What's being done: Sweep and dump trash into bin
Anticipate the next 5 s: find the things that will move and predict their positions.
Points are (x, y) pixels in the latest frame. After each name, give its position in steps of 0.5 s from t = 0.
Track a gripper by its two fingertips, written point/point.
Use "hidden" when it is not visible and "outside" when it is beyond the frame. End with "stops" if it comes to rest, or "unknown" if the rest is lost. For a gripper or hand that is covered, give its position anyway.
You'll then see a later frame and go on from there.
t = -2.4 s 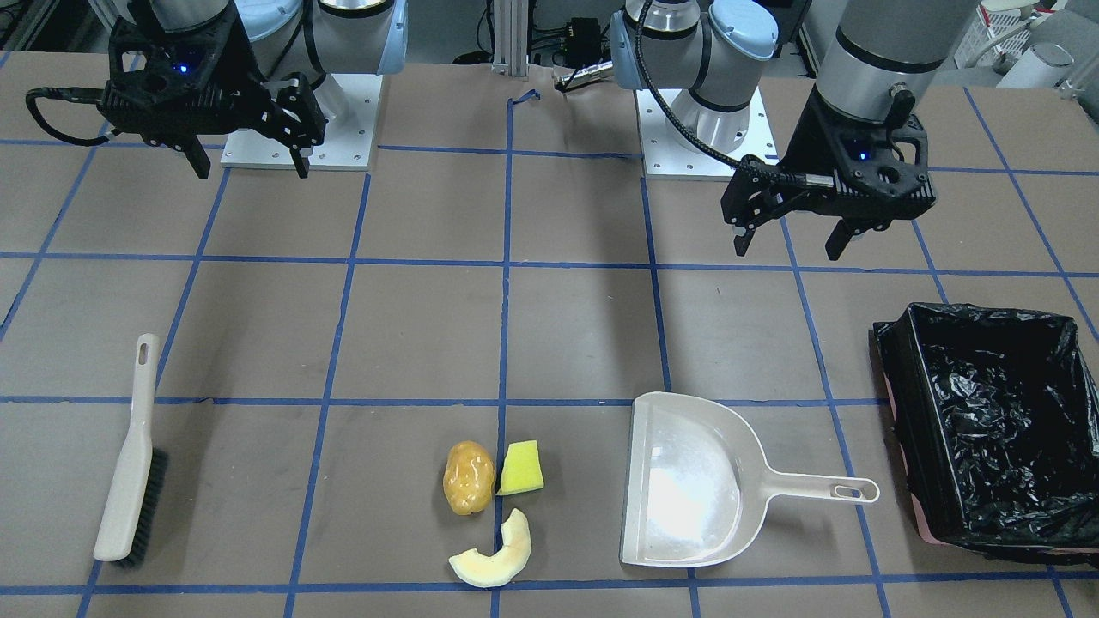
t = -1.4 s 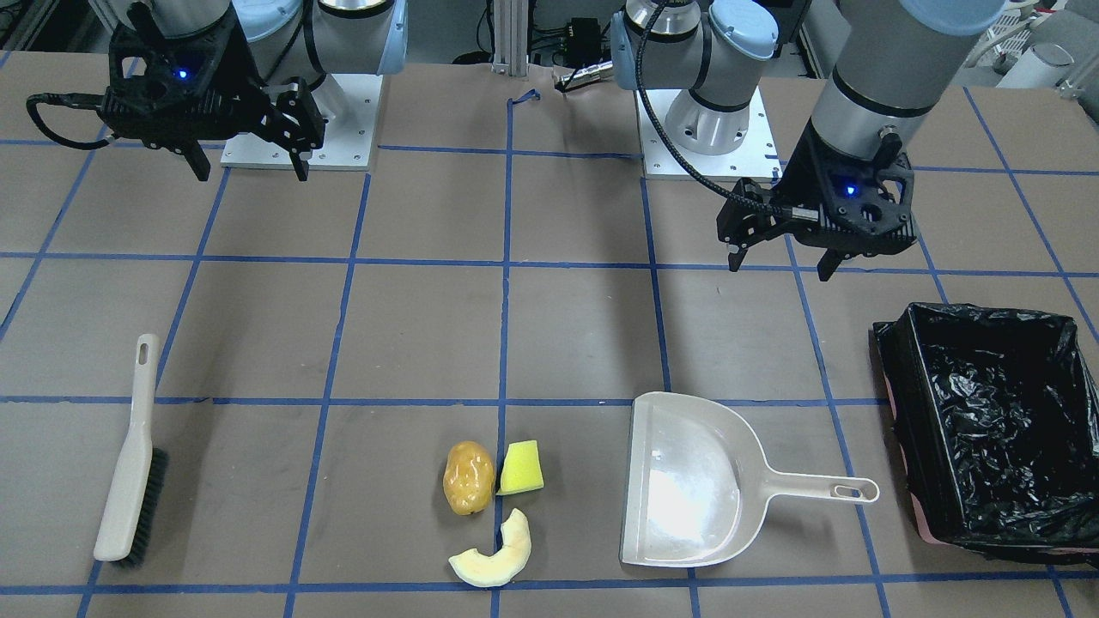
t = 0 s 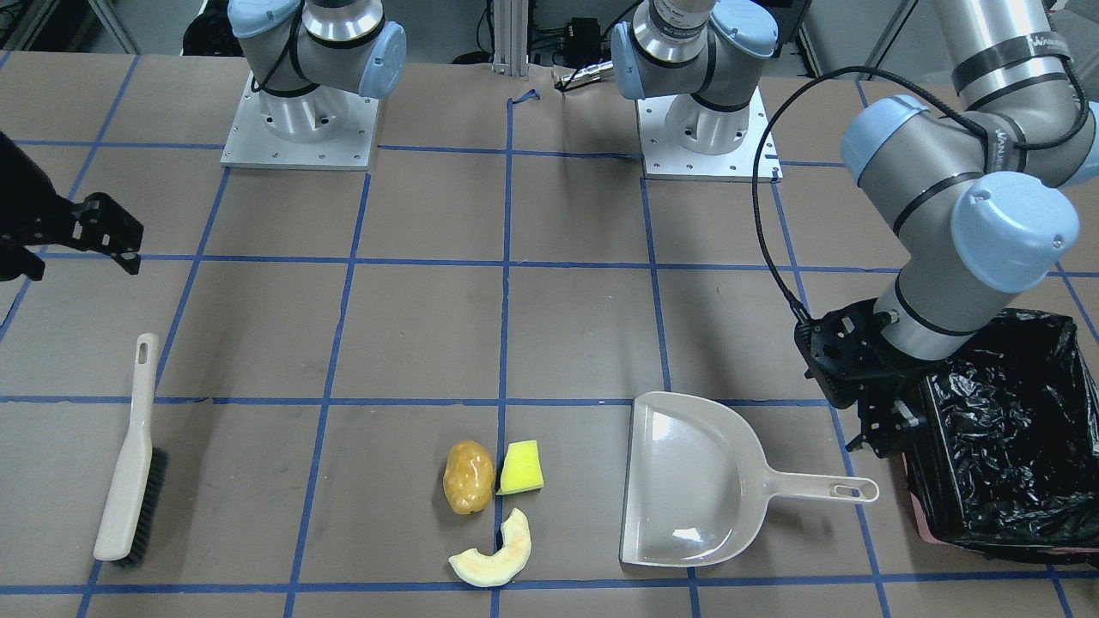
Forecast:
white hand brush with dark bristles: (130, 460) (130, 460) (130, 460) (130, 460) (130, 460) (130, 460) (130, 460) (132, 461) (140, 464) (147, 468) (197, 474)
robot's left gripper: (845, 442)/(808, 376) (830, 481)/(801, 414) (822, 496)/(803, 430) (825, 496)/(807, 430) (842, 506)/(821, 438) (849, 515)/(827, 446) (839, 518)/(820, 451) (835, 511)/(821, 459) (833, 508)/(821, 464) (826, 498)/(819, 474) (823, 498)/(816, 473)
robot's right gripper: (140, 267)/(50, 272) (116, 333)/(34, 341) (150, 363)/(77, 370) (167, 371)/(100, 378) (174, 373)/(112, 380) (177, 373)/(119, 380) (176, 376)/(129, 381) (172, 378)/(140, 382) (161, 379)/(143, 381) (167, 385)/(148, 387) (225, 392)/(207, 392)

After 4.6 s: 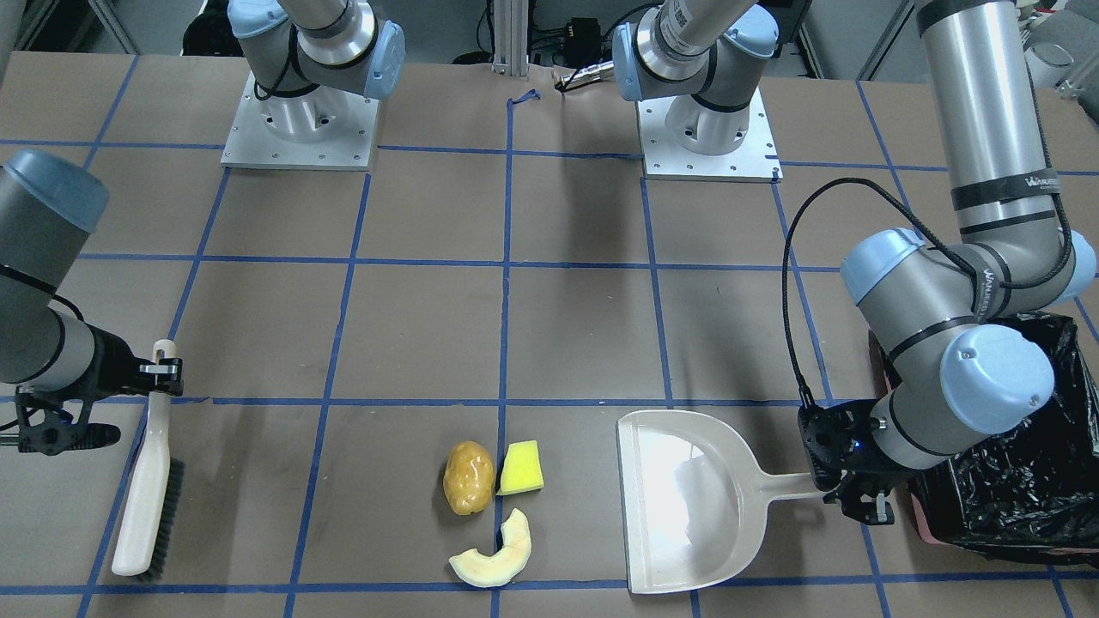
white hand brush with dark bristles: (149, 469) (214, 476) (273, 481) (320, 480) (367, 479) (412, 478) (448, 474) (491, 478) (532, 475) (572, 469) (605, 465)
golden brown potato: (469, 477) (469, 477) (469, 477) (469, 477) (469, 477) (472, 477) (491, 475) (534, 475) (574, 471) (613, 465) (643, 466)
yellow sponge piece: (520, 467) (520, 467) (520, 467) (520, 467) (520, 467) (522, 467) (533, 466) (568, 456) (602, 445) (635, 434) (661, 436)
pale curved melon slice: (495, 554) (495, 554) (495, 554) (495, 554) (495, 554) (495, 554) (499, 555) (534, 556) (571, 552) (609, 546) (641, 546)
robot's right gripper: (179, 388)/(160, 389) (243, 393)/(224, 393) (314, 400)/(296, 399) (367, 397)/(349, 396) (411, 395)/(393, 394) (442, 401)/(424, 399) (477, 399)/(460, 396) (521, 405)/(504, 402) (565, 402)/(548, 399) (600, 395)/(583, 392) (642, 393)/(625, 390)

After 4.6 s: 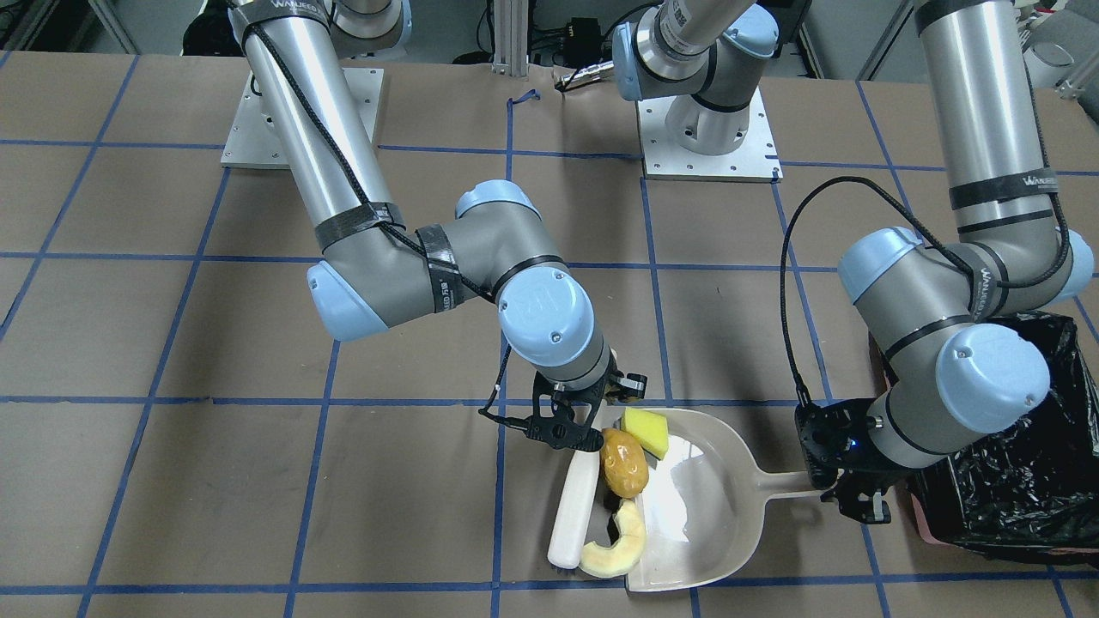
white hand brush with dark bristles: (582, 467) (613, 464) (643, 461) (616, 466) (526, 479) (435, 492) (279, 478) (158, 467) (140, 466) (121, 465) (119, 465)
white plastic dustpan: (713, 498) (713, 498) (713, 498) (715, 498) (720, 499) (724, 499) (799, 485) (874, 465) (942, 434) (1010, 403) (1043, 375)
golden brown potato: (623, 463) (650, 467) (676, 470) (688, 473) (683, 476) (679, 479) (748, 463) (822, 443) (898, 413) (973, 383) (1005, 357)
yellow sponge piece: (644, 431) (667, 438) (690, 444) (703, 449) (704, 452) (706, 455) (771, 435) (840, 413) (912, 383) (983, 354) (1018, 330)
pale curved melon slice: (618, 544) (649, 546) (679, 548) (697, 550) (700, 552) (704, 554) (786, 541) (870, 521) (950, 486) (1031, 452) (1058, 423)
robot's left gripper: (822, 497)/(815, 472) (822, 497)/(815, 472) (823, 497)/(816, 472) (823, 497)/(816, 472) (826, 497)/(819, 472) (840, 496)/(832, 471) (911, 475)/(899, 449) (1008, 430)/(990, 405) outside/(1079, 360) outside outside
robot's right gripper: (609, 394)/(592, 391) (652, 393)/(635, 390) (681, 380)/(664, 377) (673, 383)/(655, 381) (612, 399)/(593, 396) (473, 405)/(453, 401) (293, 395)/(272, 393) (191, 375)/(169, 375) (156, 377)/(136, 377) (156, 381)/(137, 382) (157, 388)/(139, 389)

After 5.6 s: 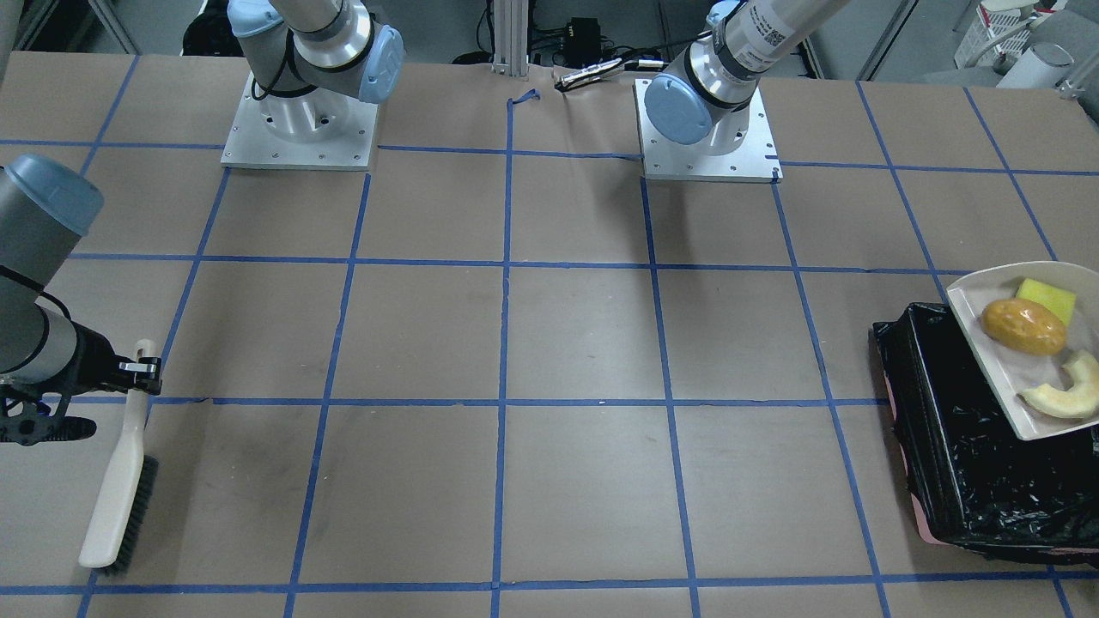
white plastic dustpan: (1070, 342) (1081, 334) (1085, 329) (1089, 325) (1092, 320) (1093, 320) (1095, 321) (1097, 322) stops
golden brown potato: (1025, 326) (1036, 319) (1034, 320) (1030, 325) (1022, 334) (1002, 351) (979, 368) (956, 386) stops
yellow sponge piece: (1046, 302) (1061, 294) (1070, 304) (1075, 314) (1069, 316) (1045, 327) (1016, 342) (987, 356) (979, 360) stops
pale curved melon slice: (1068, 390) (1074, 384) (1071, 382) (1067, 381) (1064, 381) (1062, 382) (1061, 384) (1060, 386) (1063, 388) (1059, 401) (1034, 437)
robot's right gripper: (158, 387)/(140, 388) (161, 387)/(135, 387) (163, 383)/(93, 384) (132, 331)/(53, 331) (130, 263)/(42, 264) (213, 251)/(123, 255) (277, 245)/(189, 249) (290, 228)/(202, 234) stops

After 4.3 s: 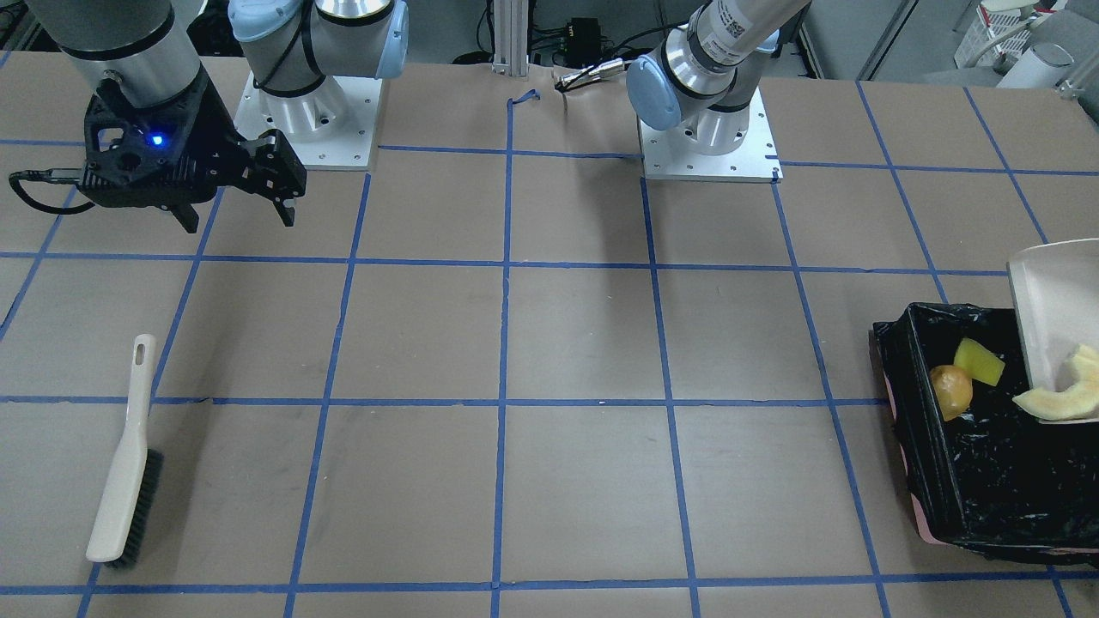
white plastic dustpan: (1097, 324) (1097, 329) (1097, 334) (1091, 344) (1049, 377) (894, 435) (787, 474) (753, 484) (719, 493) (720, 492) (727, 489)
pale curved melon slice: (1066, 390) (1042, 426) (1017, 462) (998, 491) stops
robot's left gripper: outside outside outside outside outside (1068, 444)/(1054, 414) (889, 472)/(878, 443) (841, 489)/(832, 463) (828, 492)/(821, 466) (835, 490)/(829, 464) (840, 491)/(835, 465)

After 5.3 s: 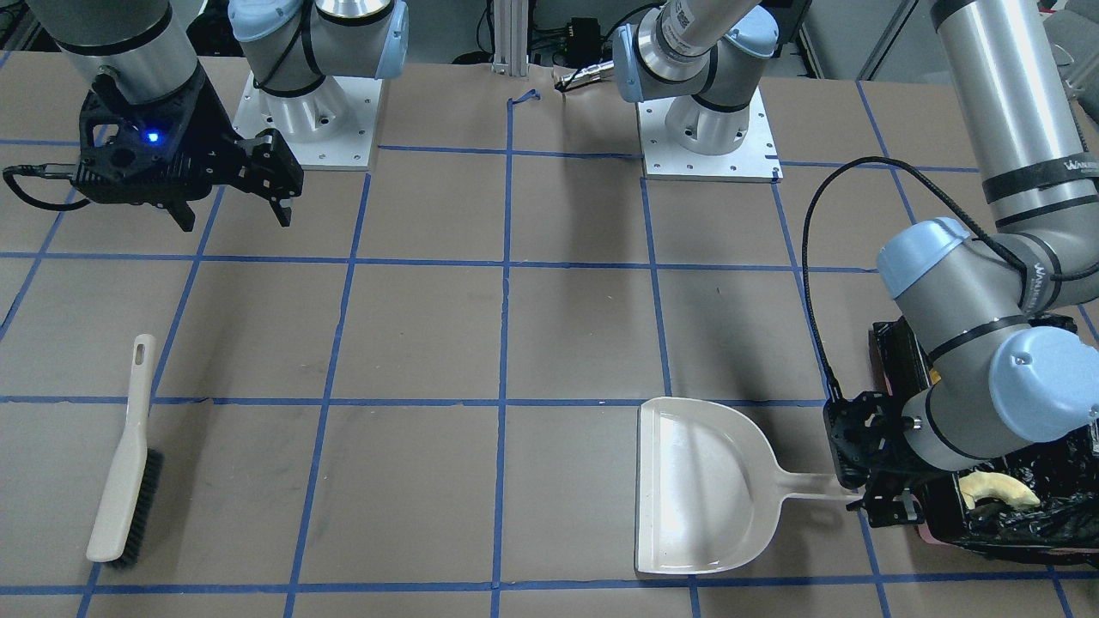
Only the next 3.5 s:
robot's left gripper: (846, 502)/(834, 452) (858, 493)/(825, 418) (858, 420)/(794, 354) (847, 333)/(762, 293) (850, 291)/(763, 277) (850, 276)/(764, 266) (856, 268)/(770, 261) (857, 266)/(770, 259)

